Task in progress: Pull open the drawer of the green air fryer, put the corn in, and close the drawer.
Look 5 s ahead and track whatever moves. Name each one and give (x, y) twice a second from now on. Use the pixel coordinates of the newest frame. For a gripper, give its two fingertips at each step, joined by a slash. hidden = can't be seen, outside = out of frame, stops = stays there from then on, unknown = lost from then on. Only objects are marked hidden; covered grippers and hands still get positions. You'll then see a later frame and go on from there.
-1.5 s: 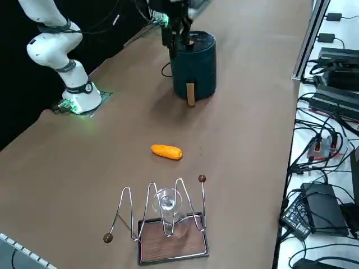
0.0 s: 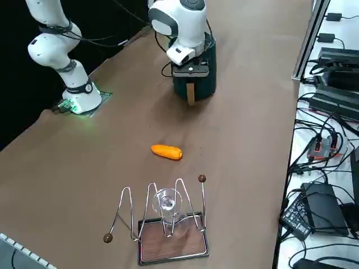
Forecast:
green air fryer drawer with wooden handle: (193, 85) (193, 85) (193, 85) (193, 85) (193, 85) (193, 85) (193, 86) (193, 87) (192, 92) (192, 96) (191, 98)
gripper: (184, 83)/(204, 83) (185, 83)/(205, 85) (185, 85)/(205, 87) (188, 84)/(206, 86) (188, 86)/(205, 88) (190, 89)/(200, 90) (190, 89)/(200, 91) (189, 93)/(199, 94) (187, 98)/(197, 100) (187, 101)/(197, 103) (186, 103)/(197, 105)

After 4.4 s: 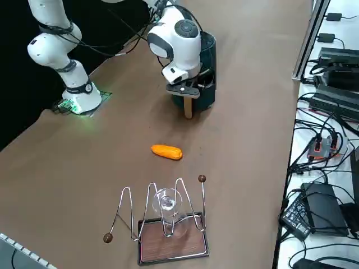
orange-yellow corn cob: (167, 152) (167, 152) (167, 152) (167, 152) (167, 152) (167, 152) (167, 152) (167, 152) (167, 152) (170, 147) (176, 132)
gripper: (187, 101)/(197, 103) (187, 103)/(197, 104) (185, 106)/(196, 107) (183, 106)/(198, 108) (180, 107)/(200, 109) (173, 112)/(194, 107) (164, 130)/(181, 118) (166, 150)/(179, 135) (166, 160)/(178, 145) (169, 160)/(176, 151) (178, 138)/(185, 128)

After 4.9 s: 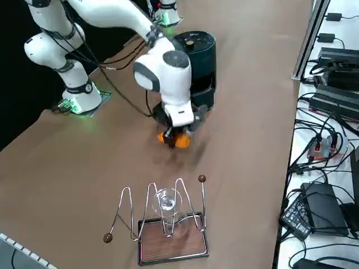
orange-yellow corn cob: (174, 140) (184, 106) (189, 87) (188, 83) (190, 90) (191, 94) hidden hidden hidden hidden hidden
gripper: (175, 149)/(182, 139) (189, 106)/(195, 96) (193, 93)/(197, 83) (193, 90)/(196, 80) (193, 91)/(196, 80) (192, 91)/(197, 76) (186, 90)/(194, 74) (180, 91)/(197, 80) (178, 100)/(199, 97) (179, 102)/(201, 104) (182, 102)/(202, 105)

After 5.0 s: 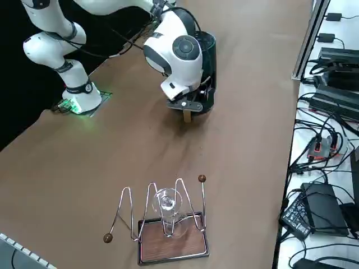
green air fryer drawer with wooden handle: (191, 100) (191, 100) (191, 99) (192, 98) (193, 97) (194, 95) (193, 93) (193, 92) (193, 91) stops
gripper: (182, 102)/(202, 105) (184, 105)/(204, 108) (185, 108)/(201, 110) (188, 108)/(198, 110) (191, 102)/(201, 103) (191, 100)/(201, 101) (189, 99)/(199, 100) (190, 98)/(199, 99) stops

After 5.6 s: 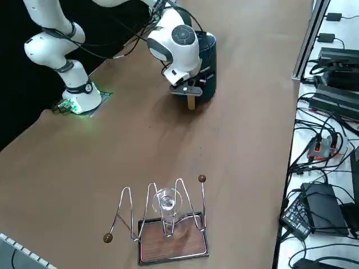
gripper: (191, 94)/(200, 95) (190, 94)/(200, 95) (191, 93)/(200, 94) (192, 91)/(201, 92) (191, 91)/(201, 91) (189, 87)/(207, 88) (187, 81)/(206, 82) (180, 73)/(201, 71) (171, 64)/(191, 55) (165, 58)/(179, 44) (161, 46)/(173, 33)

